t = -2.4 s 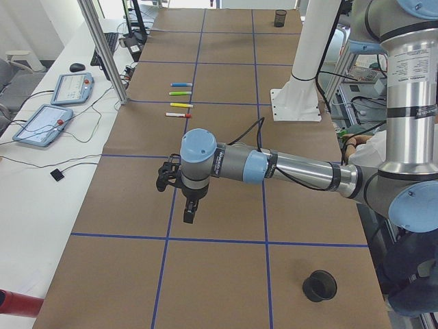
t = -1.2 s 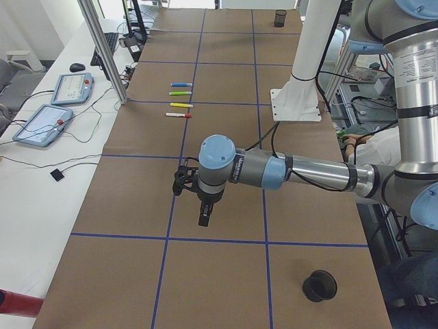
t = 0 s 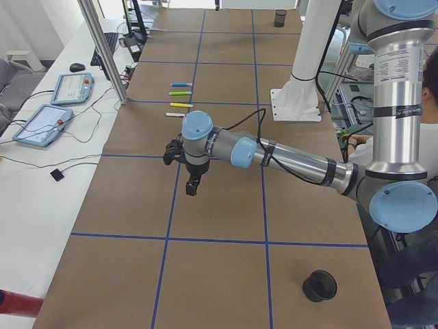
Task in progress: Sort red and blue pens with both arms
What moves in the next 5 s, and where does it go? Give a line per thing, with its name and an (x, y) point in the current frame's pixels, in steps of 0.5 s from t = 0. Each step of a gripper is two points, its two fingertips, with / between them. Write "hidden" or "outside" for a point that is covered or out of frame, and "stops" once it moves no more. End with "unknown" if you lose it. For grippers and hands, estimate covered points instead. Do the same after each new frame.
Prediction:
robot's left gripper: (193, 194)/(202, 174) (188, 161)/(194, 144) (187, 131)/(191, 117) (182, 119)/(186, 106) (177, 114)/(181, 103) (174, 114)/(178, 106) (174, 118)/(178, 111) (176, 118)/(179, 112) (177, 118)/(179, 113) (178, 118)/(180, 114) (175, 113)/(176, 111)

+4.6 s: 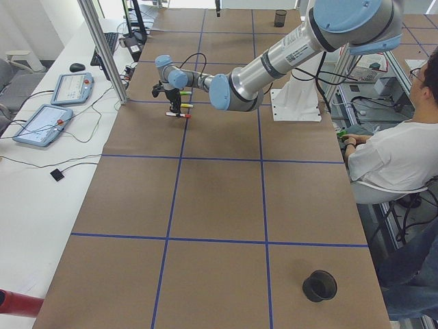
white pen with red cap: (178, 115) (177, 115) (182, 125) (187, 137) (200, 177) (219, 221) (248, 267) (278, 270) (307, 272) (321, 279) (324, 284)
robot's left gripper: (178, 118)/(180, 114) (173, 110)/(174, 109) (177, 116)/(177, 114) (188, 139)/(189, 137) (204, 175)/(205, 172) (217, 228)/(217, 223) (247, 270)/(247, 265) (286, 277)/(285, 272) (311, 276)/(309, 271) (319, 283)/(317, 278) (325, 287)/(323, 282)
robot's right gripper: (219, 19)/(218, 15) (218, 19)/(217, 15) (216, 20)/(215, 15) (214, 23)/(213, 18) stops

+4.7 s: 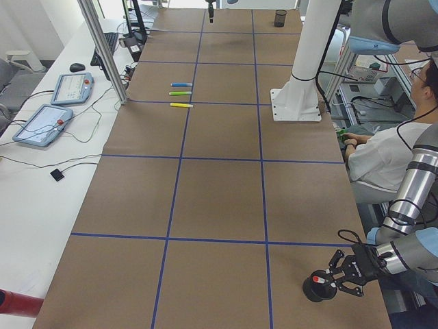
white pen with red cap: (326, 282) (323, 285) (321, 287) stops
robot's left gripper: (322, 285)/(320, 280) (326, 289)/(324, 284) (325, 292)/(322, 284) (325, 297)/(317, 277) (286, 295)/(282, 273) (244, 268)/(242, 246) (192, 229)/(194, 210) (168, 190)/(172, 172) (169, 182)/(173, 162) stops
robot's right gripper: (212, 25)/(211, 21) (212, 25)/(211, 21) (212, 25)/(211, 21) (212, 26)/(211, 21) (212, 26)/(212, 21) (212, 29)/(212, 24) (207, 39)/(208, 34) (198, 56)/(200, 50) (186, 73)/(188, 66) (177, 81)/(179, 74) (179, 82)/(182, 76)

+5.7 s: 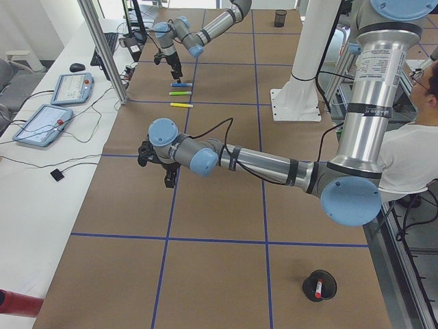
blue pen: (181, 85) (181, 85) (181, 85) (181, 85) (181, 85) (181, 82) (180, 73) (180, 64) (185, 51) (188, 44) (194, 35)
robot's right gripper: (180, 84)/(182, 78) (182, 86)/(183, 81) (184, 87)/(184, 84) (184, 87)/(184, 84) (185, 88)/(185, 85) (185, 87)/(185, 86) (181, 80)/(181, 78) (184, 67)/(184, 65) (190, 53)/(189, 52) (195, 43)/(194, 43) (205, 31)/(205, 30)

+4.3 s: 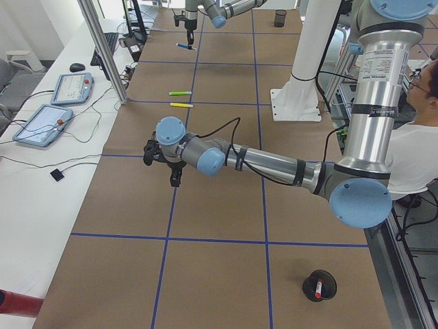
blue pen: (186, 47) (192, 38) (203, 29) (222, 18) (241, 8) (254, 4) (262, 5) (271, 5) (276, 6) (279, 7) (280, 12)
robot's right gripper: (193, 46)/(192, 45) (201, 36)/(200, 35) (217, 23)/(216, 22) (236, 11)/(235, 11) (253, 9)/(252, 9) (263, 12)/(263, 12) (270, 12)/(270, 12) (274, 12)/(274, 11) (277, 11)/(278, 10) stops

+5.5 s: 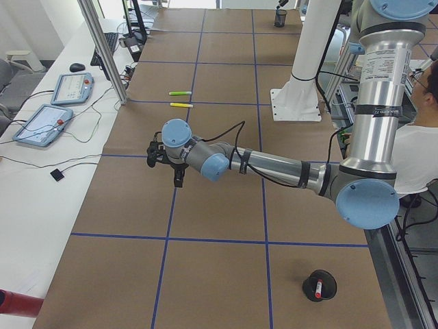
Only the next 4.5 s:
robot's left gripper: (180, 183)/(183, 162) (180, 182)/(183, 161) (180, 183)/(183, 162) (181, 186)/(183, 165) (176, 192)/(181, 171) (175, 206)/(183, 186) (181, 211)/(188, 190) (191, 221)/(196, 200) stops
robot's right gripper: (277, 11)/(279, 6) (263, 6)/(264, 1) (242, 0)/outside (222, 7)/(223, 2) (214, 16)/(215, 11) (218, 24)/(218, 18) (218, 23)/(218, 17) stops

